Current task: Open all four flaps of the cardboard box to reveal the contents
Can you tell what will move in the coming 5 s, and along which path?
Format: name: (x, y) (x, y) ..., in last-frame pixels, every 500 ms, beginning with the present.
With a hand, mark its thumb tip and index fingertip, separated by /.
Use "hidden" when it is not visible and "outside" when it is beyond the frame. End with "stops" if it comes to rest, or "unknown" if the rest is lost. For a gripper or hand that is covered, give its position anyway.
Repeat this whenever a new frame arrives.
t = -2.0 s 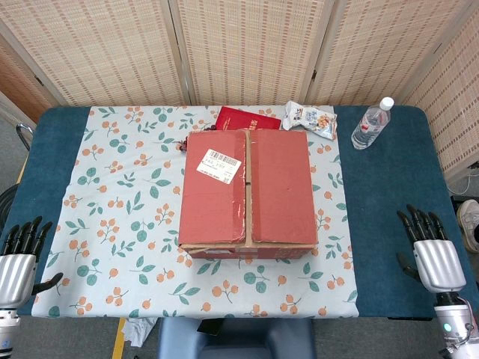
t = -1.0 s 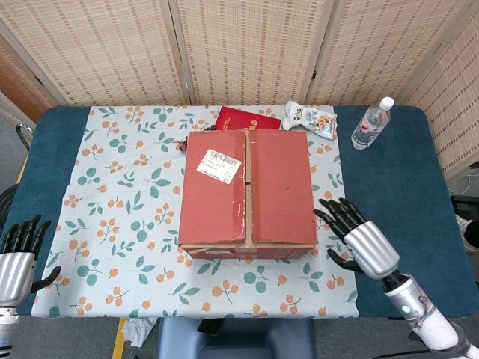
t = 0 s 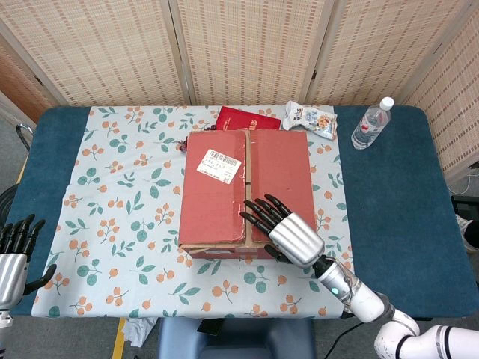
red cardboard box: (248, 194) (248, 194) (248, 193) (265, 194) (259, 194) (254, 194) stops
left robot hand: (55, 266)/(43, 221) (54, 266)/(43, 221) (55, 266)/(45, 222) (64, 269)/(56, 225) (90, 271)/(87, 225) (123, 264)/(126, 216) (156, 250)/(161, 202) (182, 248)/(189, 202) (205, 250)/(213, 203) (222, 251)/(229, 203) (233, 248)/(240, 203)
right robot hand: (266, 247)/(241, 214) (255, 241)/(231, 206) (286, 228)/(269, 191) (357, 246)/(355, 205) (382, 263)/(382, 222) (388, 271)/(387, 229) (391, 268)/(393, 224) (409, 260)/(419, 214) (409, 254)/(419, 209) (413, 251)/(424, 206) (416, 253)/(427, 207)

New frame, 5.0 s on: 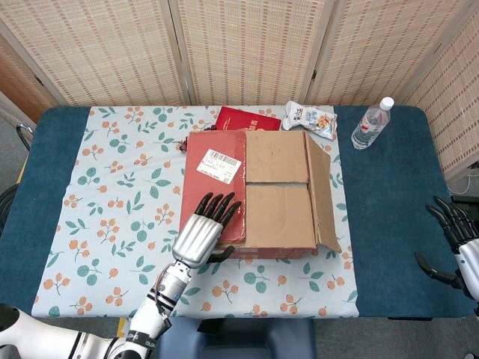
red cardboard box: (254, 194) (254, 194) (254, 193) (250, 192) (247, 194) (245, 194) (245, 194) (245, 194) (245, 194) (245, 192) (245, 190)
left robot hand: (233, 248)/(240, 203) (229, 243)/(237, 197) (213, 235)/(219, 188) (174, 223)/(171, 177) (140, 226)/(130, 180) (109, 230)/(92, 184) (86, 228)/(68, 183) (78, 223)/(58, 179) (72, 219)/(51, 175) (63, 211)/(40, 167) (55, 203)/(31, 159)
right robot hand: (416, 253)/(427, 207) (420, 254)/(434, 208) (420, 255)/(433, 209) (414, 254)/(424, 209) (397, 250)/(402, 204) (355, 221)/(348, 178) (296, 191)/(279, 151) (285, 185)/(269, 151) (283, 177)/(267, 135) (282, 144)/(272, 99) (281, 119)/(274, 75)

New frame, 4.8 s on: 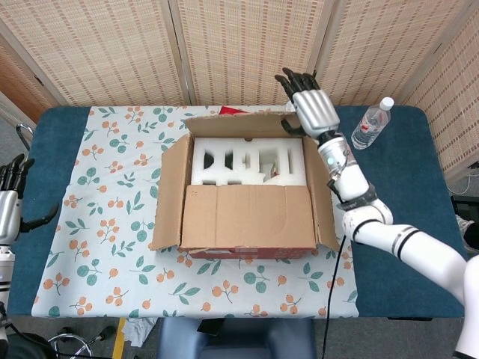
red cardboard box: (245, 189) (245, 192) (245, 194) (245, 194) (245, 194) (245, 194) (245, 194) (245, 194) (246, 203) (246, 213) (246, 211)
left robot hand: (58, 204)/(34, 160) (52, 200)/(27, 156) (50, 197)/(25, 154) (64, 200)/(41, 156) (71, 200)/(49, 159) (72, 200)/(49, 159) (72, 200)/(49, 159) (79, 200)/(59, 159) (92, 202)/(74, 160) (104, 204)/(88, 161) (103, 210)/(88, 167)
right robot hand: (283, 121)/(275, 76) (277, 117)/(272, 73) (275, 122)/(270, 79) (289, 164)/(281, 121) (302, 181)/(292, 140) (302, 188)/(288, 151) (296, 197)/(278, 161) (305, 199)/(283, 156) (317, 242)/(287, 193) (329, 275)/(295, 220) (341, 246)/(317, 199)

